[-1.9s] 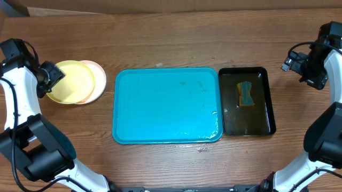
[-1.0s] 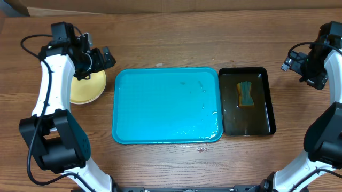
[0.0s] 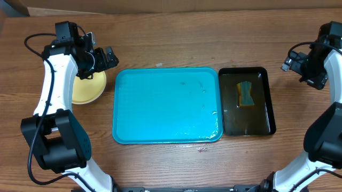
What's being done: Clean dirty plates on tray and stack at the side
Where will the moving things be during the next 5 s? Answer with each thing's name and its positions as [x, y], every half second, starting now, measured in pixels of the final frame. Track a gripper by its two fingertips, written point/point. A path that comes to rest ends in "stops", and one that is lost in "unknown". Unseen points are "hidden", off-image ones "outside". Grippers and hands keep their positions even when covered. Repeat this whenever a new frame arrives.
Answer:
robot's left gripper: [96, 70]/[117, 61] [96, 70]/[117, 61] [96, 70]/[117, 61] [96, 70]/[117, 61] [96, 70]/[117, 61] [96, 70]/[117, 61] [96, 70]/[117, 61] [96, 70]/[117, 61] [96, 70]/[117, 61] [99, 57]/[123, 51] [72, 60]/[108, 61]
robot's right gripper: [284, 70]/[308, 83] [279, 48]/[310, 59] [278, 58]/[315, 65] [307, 80]/outside [264, 105]/[297, 96] [247, 107]/[274, 103] [248, 108]/[274, 107] stops

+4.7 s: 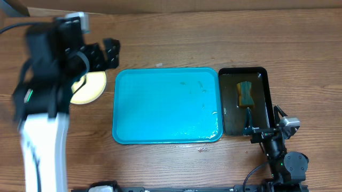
robot's left gripper: [86, 47]/[117, 44] [83, 85]/[116, 85] [99, 111]/[127, 111] [81, 99]/[115, 106] [89, 104]/[118, 106] [97, 113]/[124, 112] stops

